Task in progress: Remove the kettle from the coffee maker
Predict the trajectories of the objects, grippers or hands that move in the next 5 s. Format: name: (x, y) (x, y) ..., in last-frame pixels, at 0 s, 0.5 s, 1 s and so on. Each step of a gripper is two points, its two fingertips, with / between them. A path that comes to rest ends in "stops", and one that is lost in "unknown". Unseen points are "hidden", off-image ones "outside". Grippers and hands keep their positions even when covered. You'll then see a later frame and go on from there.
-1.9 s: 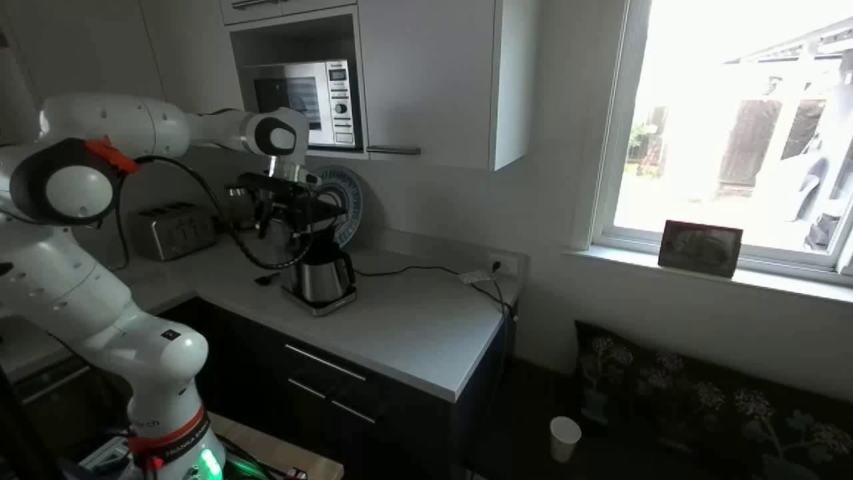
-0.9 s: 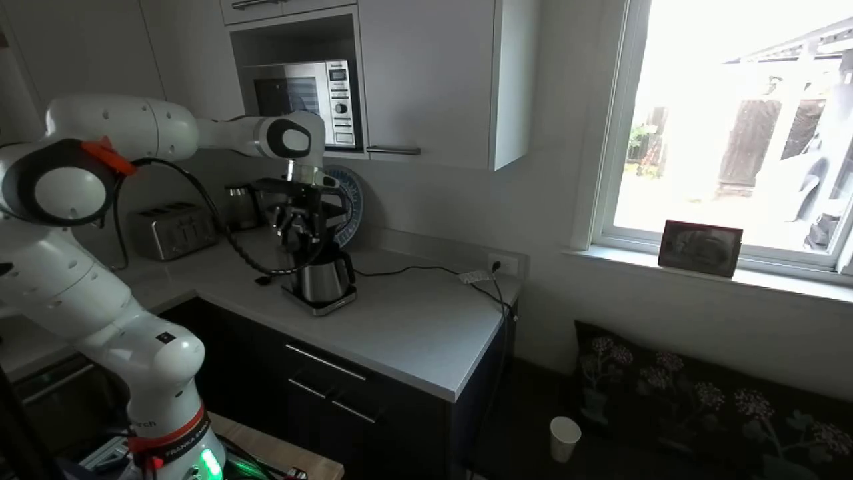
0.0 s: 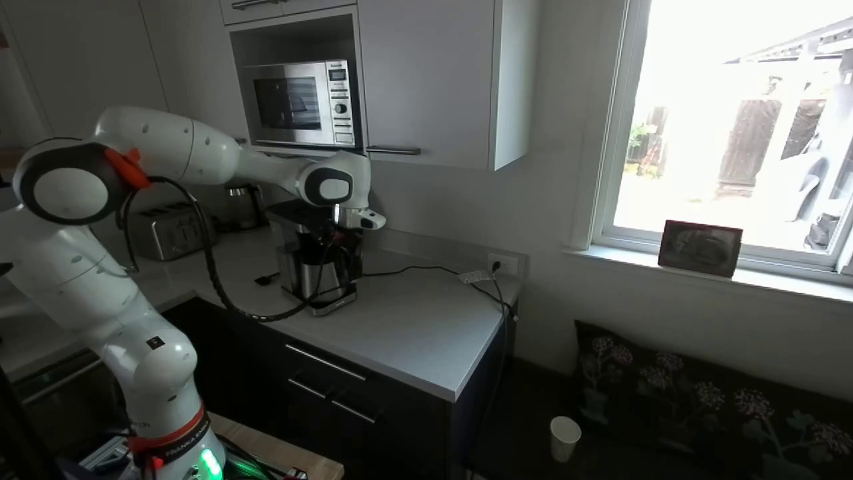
gripper: (352, 291)/(341, 278) (354, 295)/(346, 281) (351, 294)/(346, 279) (348, 293)/(351, 274) (349, 290)/(356, 271) (349, 281)/(357, 264) (348, 275)/(357, 259) (342, 269)/(353, 255) (339, 264)/(348, 255) (337, 265)/(349, 252) (338, 264)/(344, 257)

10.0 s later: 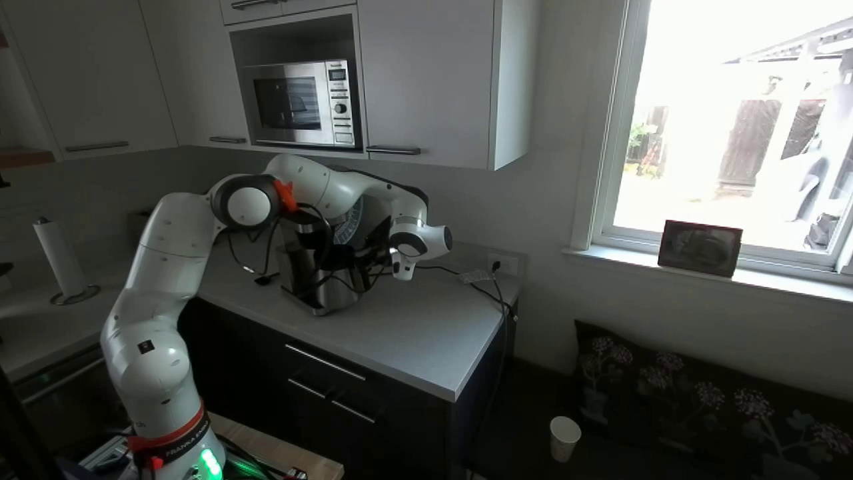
steel coffee kettle with black handle: (340, 277) (344, 276) (347, 276) (353, 278) (360, 280) (365, 283) (369, 289) (371, 295) stops
gripper: (351, 268)/(356, 264) (355, 267)/(360, 263) (359, 268)/(364, 263) (362, 270)/(367, 265) (370, 272)/(376, 267) (375, 274)/(381, 269) (378, 280)/(383, 276) (380, 285)/(386, 280) (382, 287)/(387, 282) (383, 288)/(391, 280) (386, 290)/(398, 276)

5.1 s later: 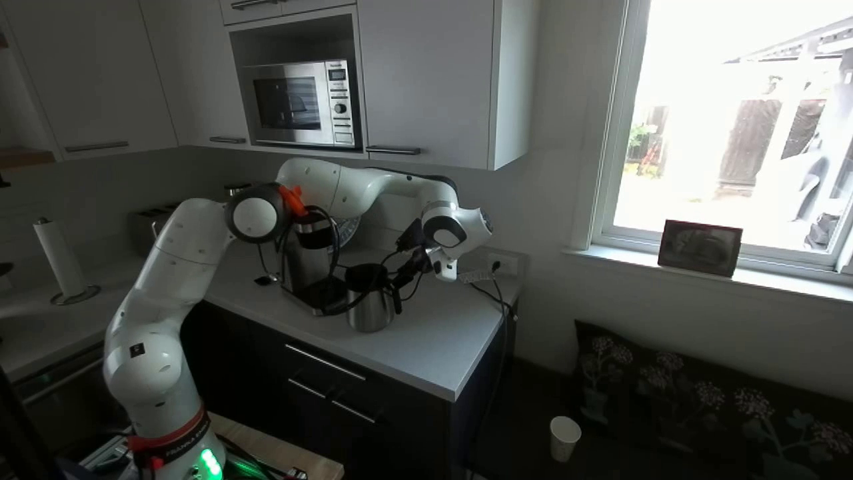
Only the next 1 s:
gripper: (387, 290)/(399, 275) (398, 284)/(401, 268) (405, 275)/(404, 255)

